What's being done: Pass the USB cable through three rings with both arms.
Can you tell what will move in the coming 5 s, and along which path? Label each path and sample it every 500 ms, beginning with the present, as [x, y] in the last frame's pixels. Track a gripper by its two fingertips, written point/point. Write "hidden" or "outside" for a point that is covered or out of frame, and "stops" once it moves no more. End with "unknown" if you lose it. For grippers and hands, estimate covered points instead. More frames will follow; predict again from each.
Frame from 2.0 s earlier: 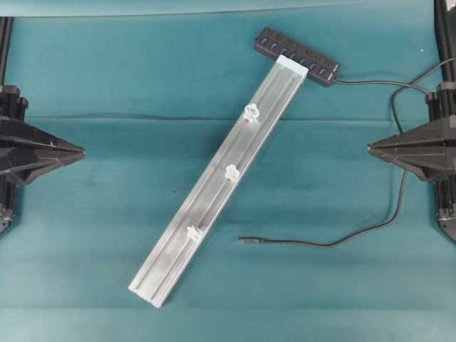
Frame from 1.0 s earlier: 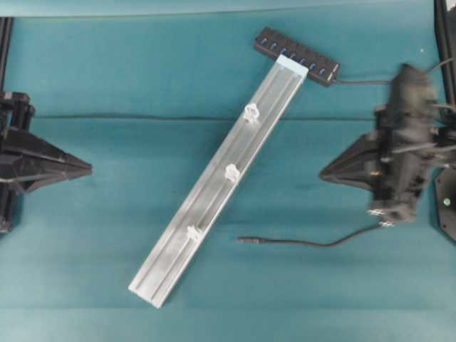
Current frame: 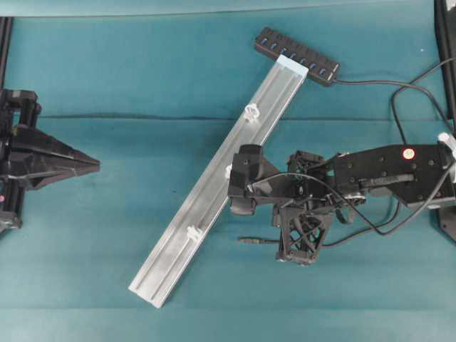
black USB cable: [403, 185] [403, 185] [406, 171] [406, 171] [406, 171] [406, 171] [409, 162] [412, 153] [417, 151] [399, 124] [410, 98]
robot's left gripper: [94, 162]/[94, 162] [96, 162]/[96, 162] [100, 159]/[100, 159] [100, 154]/[100, 154] [101, 150]/[101, 150] [100, 148]/[100, 148] [99, 147]/[99, 147] [98, 147]/[98, 147] [95, 146]/[95, 146] [88, 146]/[88, 147] [68, 142]/[68, 142]
robot's right gripper: [274, 225]/[275, 221] [270, 243]/[275, 201] [268, 260]/[272, 220] [269, 263]/[271, 224] [272, 255]/[273, 227] [275, 246]/[275, 240] [275, 245]/[275, 239] [281, 217]/[282, 211] [294, 143]/[295, 137] [300, 88]/[301, 82] [325, 49]/[325, 43]

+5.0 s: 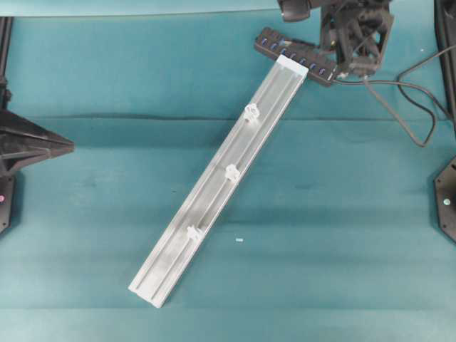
black USB cable: [410, 98] [408, 89] [401, 100] [397, 108] [394, 112] [391, 114] [387, 115] [381, 116] [378, 117] stops
robot's left gripper: [68, 142]/[68, 143] [55, 134]/[55, 135] [50, 132]/[50, 133] [51, 134]/[51, 135] [51, 134]/[51, 135] [51, 135]/[51, 136] [60, 136]/[60, 139] [70, 119]/[67, 150] [103, 105]/[105, 144] [176, 93]/[188, 128] [210, 106]/[224, 137]
robot's right gripper: [324, 50]/[324, 43] [317, 49]/[314, 43] [306, 70]/[303, 65] [296, 82]/[292, 78] [288, 84]/[285, 80] [282, 90]/[278, 86] [268, 103]/[265, 99] [260, 109]/[257, 104] [258, 113]/[255, 108] [259, 109]/[256, 104] [255, 110]/[252, 105]

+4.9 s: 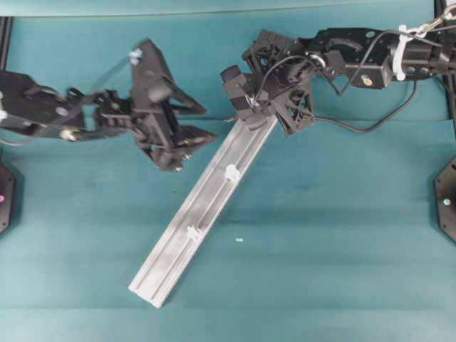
black USB cable: [376, 117] [376, 117] [376, 117] [376, 117] [376, 117] [375, 117] [373, 118] [371, 118] [365, 115] [362, 113] [359, 108]
robot's left gripper: [208, 107]/[221, 139] [221, 101]/[236, 131] [229, 101]/[243, 131] [233, 100]/[246, 129] [241, 107]/[246, 120] [241, 111]/[243, 115] [242, 110]/[245, 115] [241, 113]/[243, 117] [227, 123]/[230, 127] [232, 126]/[234, 129] [233, 130]/[236, 133]
robot's right gripper: [255, 110]/[252, 105] [255, 110]/[252, 105] [255, 110]/[253, 105] [255, 110]/[252, 105] [254, 109]/[252, 105] [254, 110]/[252, 105] [263, 122]/[253, 102] [269, 126]/[258, 86] [269, 127]/[258, 86] [256, 133]/[242, 92] [249, 137]/[238, 112]

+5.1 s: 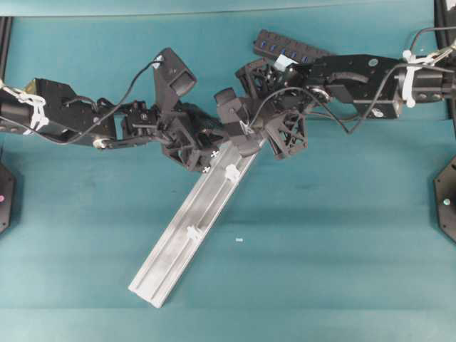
black USB cable: [358, 107] [358, 107] [358, 105] [365, 93] [370, 82] [370, 82] [367, 80] [363, 80] [360, 81] stops
robot's left gripper: [233, 130]/[235, 134] [233, 130]/[235, 134] [206, 138]/[220, 174] [163, 136]/[176, 173] [144, 130]/[156, 169] [141, 125]/[151, 165] [140, 124]/[150, 164] [139, 125]/[150, 164] [139, 125]/[150, 164] [140, 126]/[152, 165] [156, 131]/[167, 166]
robot's right gripper: [246, 129]/[241, 118] [245, 124]/[242, 118] [247, 123]/[244, 117] [255, 135]/[251, 130] [264, 143]/[259, 138] [260, 150]/[255, 146] [252, 157]/[247, 152] [245, 164]/[240, 159] [241, 167]/[237, 162] stops

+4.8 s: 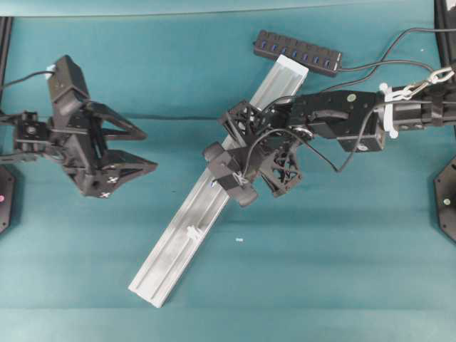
black USB cable: [359, 81] [359, 81] [359, 81] [359, 81] [359, 81] [359, 81] [359, 81] [359, 80] [358, 80] [355, 80] [348, 81]
robot's left gripper: [146, 131]/[158, 167] [178, 142]/[188, 177] [209, 156]/[221, 191] [218, 161]/[230, 195] [222, 163]/[233, 193] [224, 175]/[226, 182] [224, 175]/[226, 181] [224, 175]/[226, 182] [222, 181]/[223, 186] [212, 188]/[213, 193] [204, 194]/[205, 198]
robot's right gripper: [238, 169]/[235, 164] [238, 168]/[235, 163] [239, 168]/[235, 163] [239, 168]/[235, 163] [238, 168]/[235, 163] [238, 170]/[234, 165] [238, 170]/[234, 164] [241, 174]/[232, 159] [249, 173]/[232, 136] [242, 180]/[227, 141] [233, 196]/[216, 157]

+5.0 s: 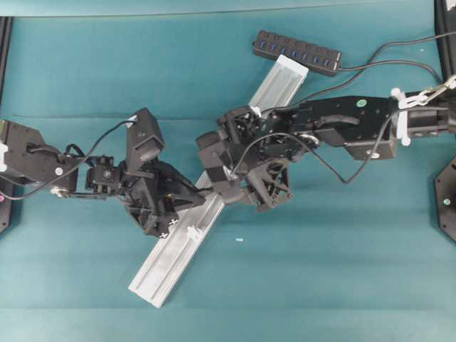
black USB cable: [348, 81] [345, 83] [345, 83] [343, 83] [339, 83] [335, 83] [330, 83] [318, 79] [306, 76] [301, 77] [300, 75]
robot's left gripper: [204, 194]/[205, 198] [201, 195]/[202, 200] [201, 195]/[202, 200] [198, 190]/[203, 205] [174, 179]/[185, 212] [125, 175]/[135, 209] [112, 168]/[117, 203] [109, 167]/[114, 202] [108, 167]/[114, 202] [109, 187]/[110, 223] [141, 203]/[140, 241]
robot's right gripper: [232, 196]/[215, 158] [223, 193]/[213, 172] [220, 187]/[217, 181] [219, 187]/[215, 181] [221, 183]/[217, 177] [225, 193]/[220, 189] [223, 203]/[217, 199] [215, 214]/[210, 210] [202, 225]/[197, 221] [198, 233]/[193, 228] [197, 229]/[193, 224]

